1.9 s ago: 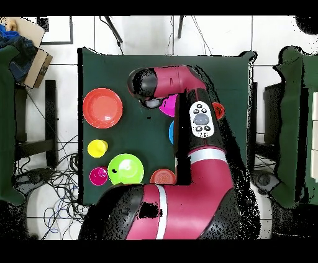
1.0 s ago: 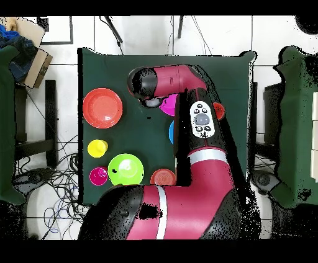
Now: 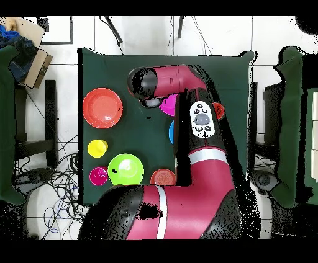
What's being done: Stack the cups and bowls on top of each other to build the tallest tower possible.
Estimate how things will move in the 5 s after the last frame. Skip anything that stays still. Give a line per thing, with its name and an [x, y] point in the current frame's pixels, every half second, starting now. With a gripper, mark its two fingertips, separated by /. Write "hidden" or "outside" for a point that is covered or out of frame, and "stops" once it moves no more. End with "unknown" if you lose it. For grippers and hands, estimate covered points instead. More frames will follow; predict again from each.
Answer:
gripper: [156, 97]/[156, 97] [156, 97]/[156, 97] [155, 97]/[155, 97] [154, 99]/[154, 99] [153, 98]/[153, 98] [153, 95]/[153, 95] [151, 94]/[151, 94] [150, 94]/[150, 94] [149, 93]/[149, 93] [149, 93]/[149, 93] [152, 93]/[152, 93]

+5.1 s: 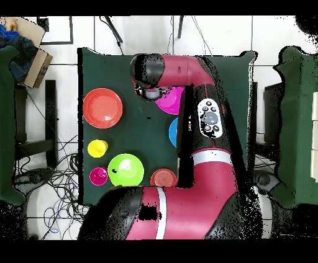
large magenta bowl: [175, 90] [178, 91] [179, 92] [179, 94] [180, 92] [182, 89] [183, 89] [183, 90] [184, 91] stops
gripper: [153, 93]/[153, 93] [157, 93]/[157, 93] [156, 94]/[156, 94] [157, 97]/[157, 97] [158, 94]/[158, 94] [159, 91]/[159, 91] [161, 90]/[161, 90] [162, 93]/[162, 93] [163, 92]/[163, 92] [164, 92]/[164, 92] [166, 90]/[166, 90]

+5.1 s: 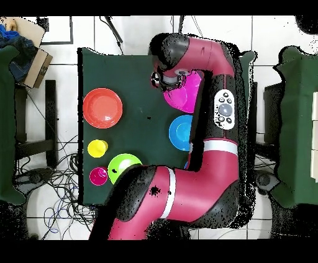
large magenta bowl: [186, 89] [186, 88] [186, 88] [187, 88] [190, 88] [193, 89] stops
gripper: [166, 90]/[166, 90] [167, 88]/[167, 88] [167, 88]/[167, 88] [167, 87]/[167, 87] [172, 87]/[172, 87] [175, 87]/[175, 87] stops

